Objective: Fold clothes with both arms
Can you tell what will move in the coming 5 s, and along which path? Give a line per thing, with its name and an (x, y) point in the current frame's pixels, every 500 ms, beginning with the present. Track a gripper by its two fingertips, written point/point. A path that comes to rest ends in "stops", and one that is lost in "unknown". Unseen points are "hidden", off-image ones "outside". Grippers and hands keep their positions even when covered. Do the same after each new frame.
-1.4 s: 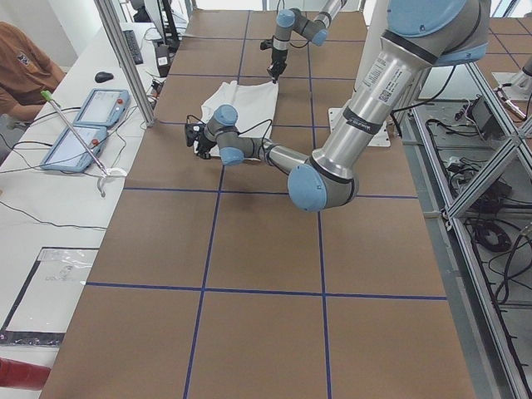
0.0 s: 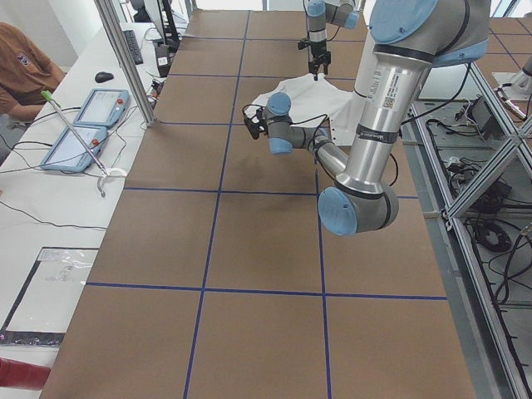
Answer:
white garment: (303, 106) (301, 106) (299, 106) (299, 107) (299, 107) (295, 108) (282, 114) (261, 123) (248, 128) stops
robot's left gripper: (261, 133)/(258, 126) (283, 143)/(277, 135) (288, 145)/(282, 138) (293, 145)/(287, 138) (292, 147)/(288, 142) (282, 146)/(282, 146) (259, 145)/(259, 145) (212, 147)/(212, 147) (189, 145)/(189, 145) (190, 142)/(188, 137) (194, 145)/(192, 139)
robot's right gripper: (322, 83)/(329, 78) (278, 70)/(291, 67) (270, 70)/(283, 68) (270, 70)/(283, 68) (270, 70)/(283, 68) (270, 69)/(283, 67) (270, 69)/(283, 67) (269, 71)/(282, 69) (267, 81)/(279, 79) (273, 92)/(283, 88) (286, 106)/(289, 96)

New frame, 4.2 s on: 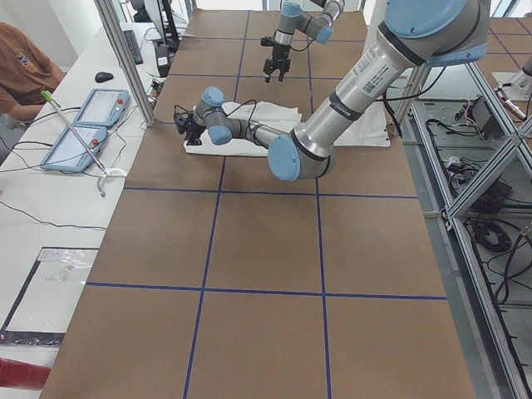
robot's left gripper: (188, 144)/(188, 144) (191, 143)/(190, 138) (194, 145)/(193, 139) (196, 143)/(195, 137) (197, 141)/(196, 135) (198, 140)/(196, 134) (199, 141)/(198, 134) stops
robot's right gripper: (267, 83)/(279, 81) (278, 97)/(285, 91) (287, 110)/(288, 98) (288, 120)/(285, 105) (295, 123)/(290, 107) (297, 122)/(292, 107) (297, 116)/(291, 100) (299, 101)/(294, 86) (297, 103)/(295, 89) (292, 108)/(300, 100) (288, 111)/(301, 107)

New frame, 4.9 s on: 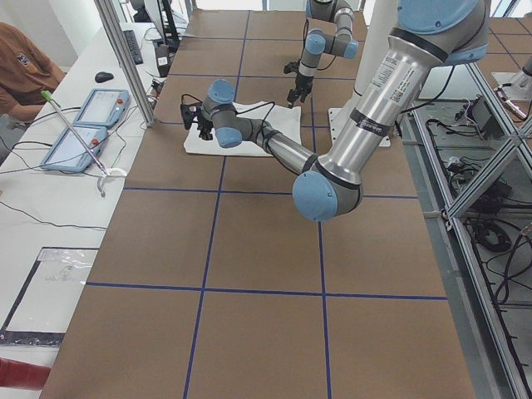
robot's left gripper: (201, 137)/(199, 130) (200, 137)/(199, 130) (201, 137)/(199, 130) (201, 137)/(199, 130) (201, 137)/(199, 130) (200, 137)/(199, 130) (201, 137)/(199, 130) (206, 135)/(204, 128) (245, 134)/(242, 126) (281, 141)/(276, 134) (301, 149)/(294, 139)
robot's right gripper: (289, 110)/(301, 106) (288, 112)/(301, 109) (289, 113)/(301, 110) (291, 114)/(301, 111) (292, 114)/(301, 112) (296, 114)/(296, 114) (293, 111)/(294, 111) (295, 108)/(295, 108) (298, 105)/(299, 105) stops

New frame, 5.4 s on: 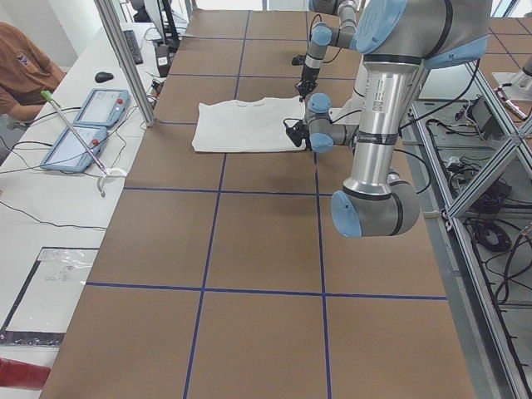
white garment: (250, 126) (250, 126) (250, 126) (251, 125) (259, 124) (262, 124) (258, 124) (254, 125) (251, 126) (247, 126) (246, 126)
robot's left gripper: (305, 150)/(299, 142) (309, 150)/(303, 142) (311, 150)/(306, 143) (309, 145)/(309, 145) (314, 133)/(313, 132) (324, 113)/(323, 113) (294, 104)/(294, 104) (256, 119)/(255, 118) (233, 128)/(233, 128) (225, 136)/(225, 135) (211, 144)/(210, 138)
robot's right gripper: (300, 102)/(301, 102) (300, 102)/(301, 102) (300, 102)/(301, 102) (300, 102)/(301, 102) (305, 102)/(305, 102) (311, 87)/(311, 87) (286, 79)/(287, 79) (257, 85)/(257, 85) (233, 96)/(234, 96) (227, 100)/(230, 99) (211, 86)/(222, 82)

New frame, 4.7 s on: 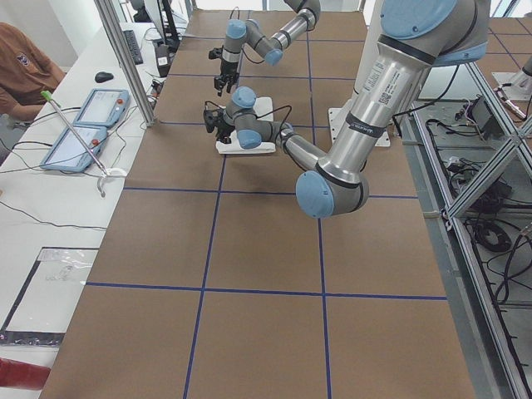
robot's left gripper: (218, 140)/(218, 137) (205, 146)/(204, 140) (195, 169)/(196, 162) (177, 204)/(182, 197) (170, 235)/(178, 225) (190, 248)/(204, 226) (210, 254)/(225, 228) (214, 253)/(227, 225) (218, 249)/(232, 222) (222, 255)/(234, 228) (222, 258)/(234, 231)
robot's right gripper: (220, 96)/(227, 94) (210, 78)/(220, 72) (224, 55)/(228, 47) (241, 22)/(242, 16) (256, 7)/(255, 1) (265, 8)/(263, 1) (264, 7)/(263, 1) (263, 3)/outside (266, 4)/outside stops

